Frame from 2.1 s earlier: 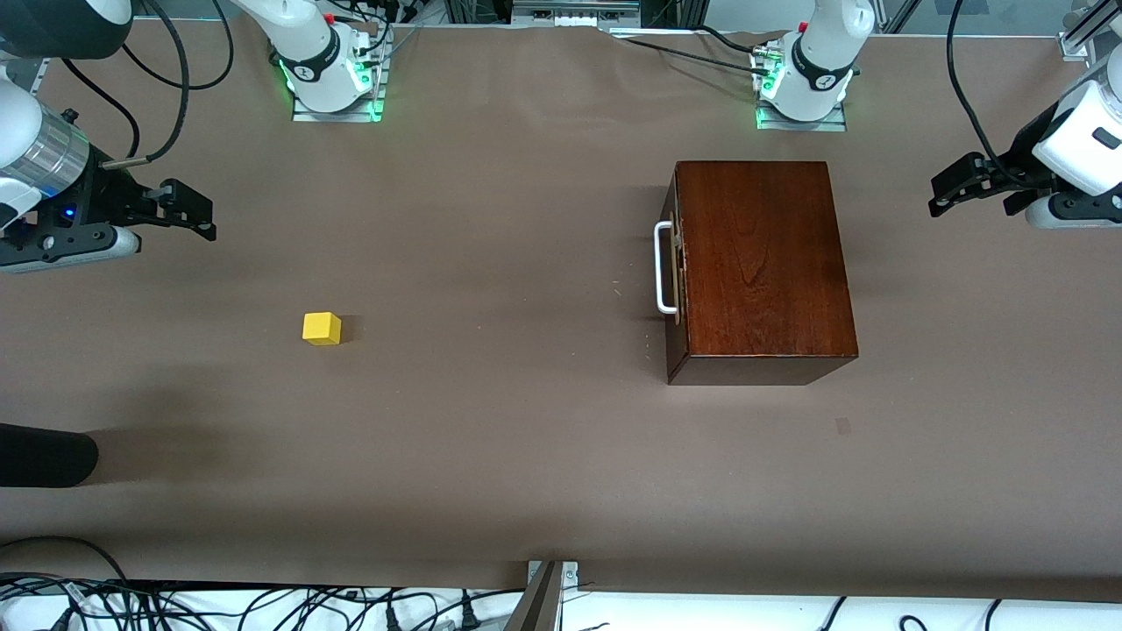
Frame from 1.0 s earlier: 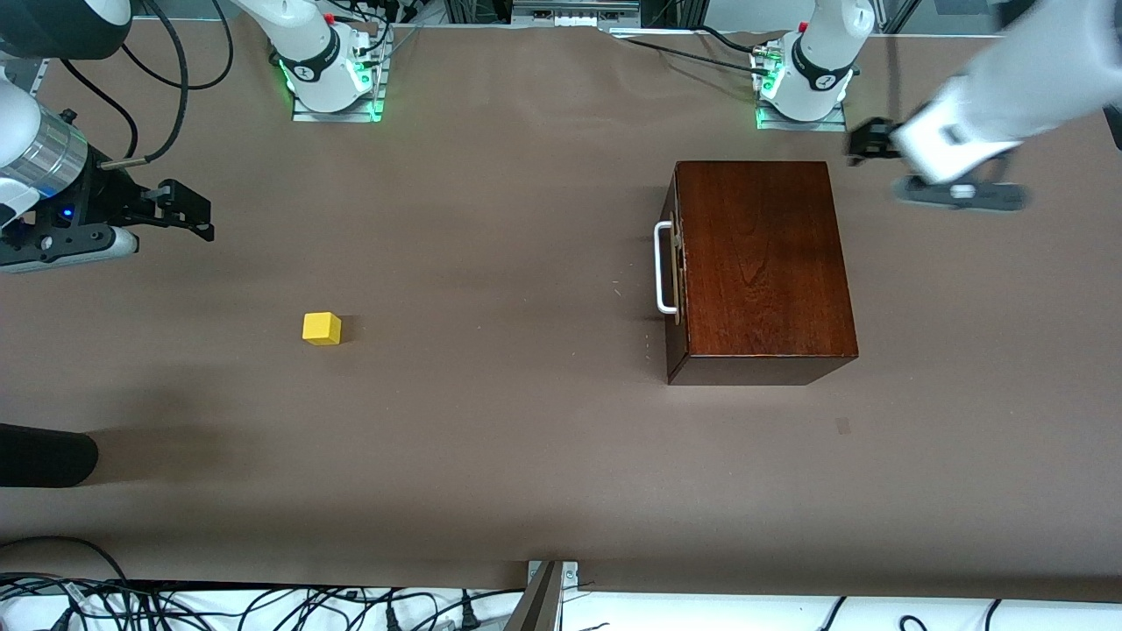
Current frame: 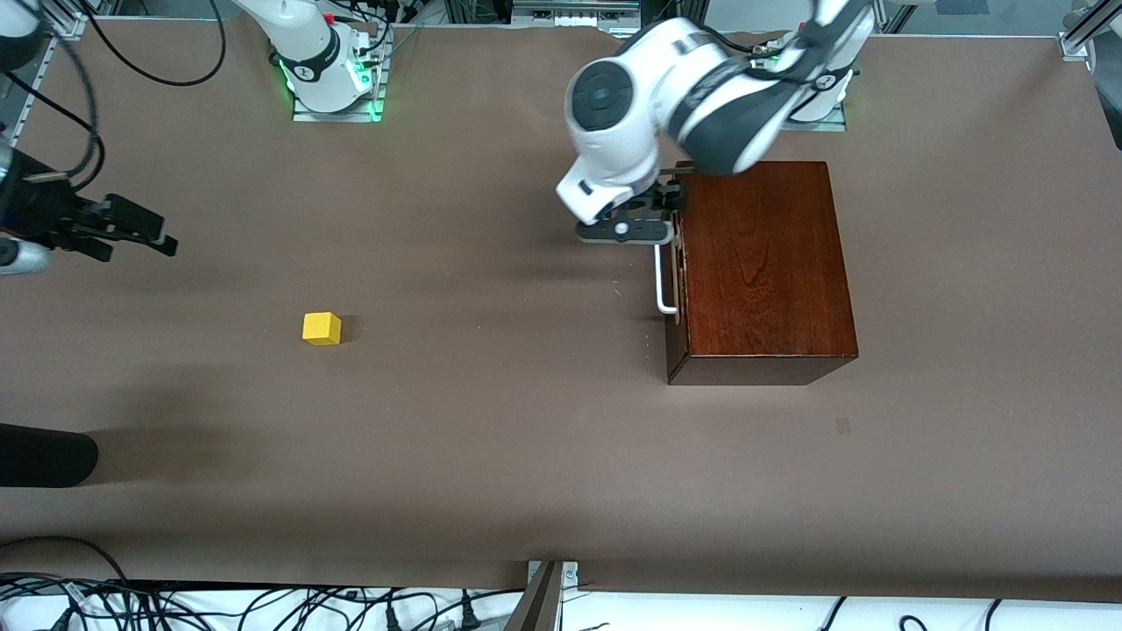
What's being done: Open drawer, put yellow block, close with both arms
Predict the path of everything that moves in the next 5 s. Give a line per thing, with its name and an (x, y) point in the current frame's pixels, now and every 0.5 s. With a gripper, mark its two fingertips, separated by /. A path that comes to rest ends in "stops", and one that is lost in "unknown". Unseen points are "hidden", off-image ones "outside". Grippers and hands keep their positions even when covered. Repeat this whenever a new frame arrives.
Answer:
wooden drawer with white handle: (738, 270) (738, 270) (738, 270) (737, 270) (713, 270) (689, 270) (678, 270) stops
robot's left gripper: (612, 210)/(667, 211) (623, 242)/(672, 244) (623, 262)/(670, 263) (610, 272)/(657, 272) (587, 275)/(634, 274) (553, 274)/(601, 275) (553, 269)/(603, 268) (617, 229)/(677, 230) (805, 240)/(876, 233) (929, 218)/(1002, 218) (944, 184)/(1016, 185)
robot's right gripper: (114, 255)/(174, 250) (116, 256)/(177, 250) (132, 250)/(200, 243) (137, 250)/(206, 242) (139, 244)/(208, 237) (177, 275)/(239, 269) (229, 307)/(283, 304) (280, 327)/(328, 325) (291, 329)/(337, 328) (305, 329)/(342, 328) (305, 334)/(332, 333)

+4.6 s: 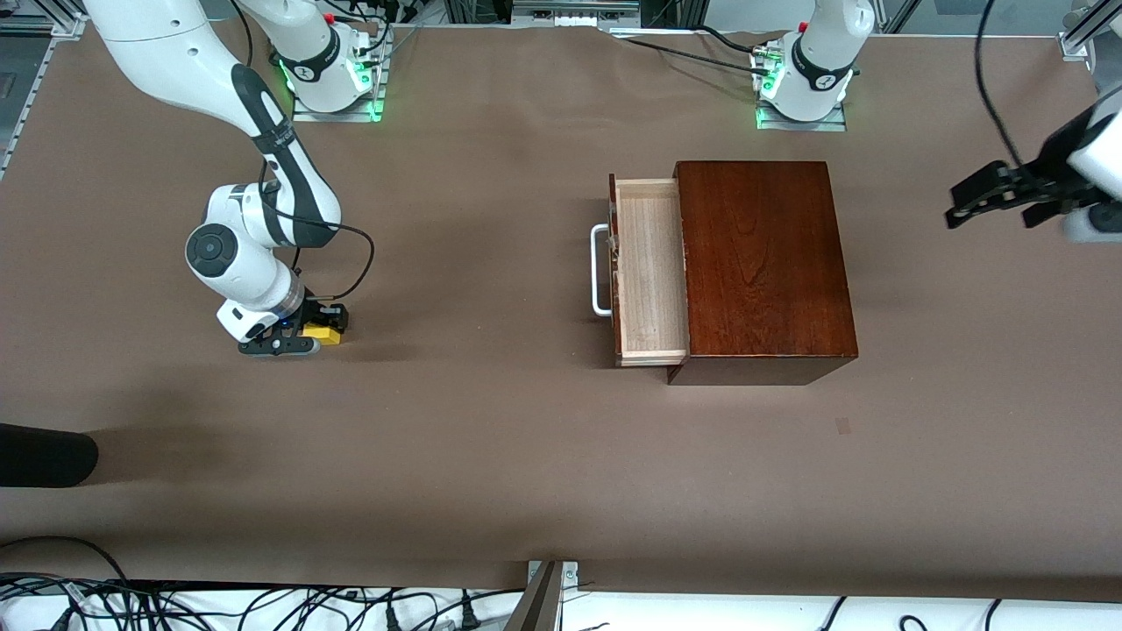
yellow block: (321, 328) (323, 333) (406, 308) (545, 257) (637, 225) (644, 235) (639, 250) (638, 257) stops
robot's left gripper: (950, 218)/(1022, 218) (936, 181)/(1008, 183) (932, 182)/(1005, 185) (934, 182)/(1008, 185) (932, 180)/(1005, 183) (930, 177)/(1003, 181) (923, 174)/(997, 179) (922, 177)/(995, 181) (917, 172)/(989, 177) (811, 154)/(871, 182) (678, 169)/(704, 224)
robot's right gripper: (309, 330)/(339, 329) (306, 336)/(334, 334) (371, 319)/(402, 307) (533, 265)/(555, 241) (632, 238)/(641, 212) (642, 254)/(645, 230) (636, 265)/(636, 241) (634, 278)/(634, 240) (620, 297)/(629, 251) (419, 354)/(467, 301) (194, 314)/(265, 273)

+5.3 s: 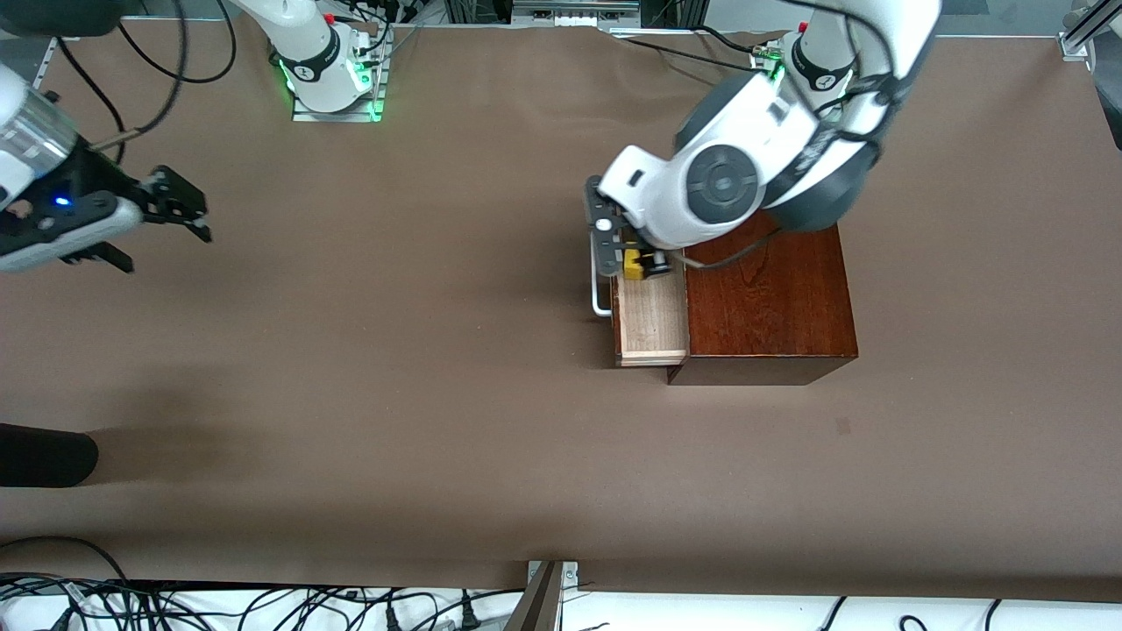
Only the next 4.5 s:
yellow block: (638, 259) (638, 259) (648, 259) (663, 258) hidden hidden hidden hidden hidden hidden
wooden drawer with white handle: (678, 270) (678, 270) (688, 270) (713, 270) (736, 270) stops
robot's left gripper: (630, 201)/(639, 258) (574, 190)/(576, 241) (595, 231)/(590, 277) (633, 225)/(630, 273) (655, 225)/(655, 274) (651, 227)/(652, 276) (636, 230)/(657, 284) (747, 265)/(791, 317) (866, 274)/(927, 314) (942, 230)/(1018, 238)
robot's right gripper: (133, 266)/(204, 239) (114, 255)/(186, 235) stops

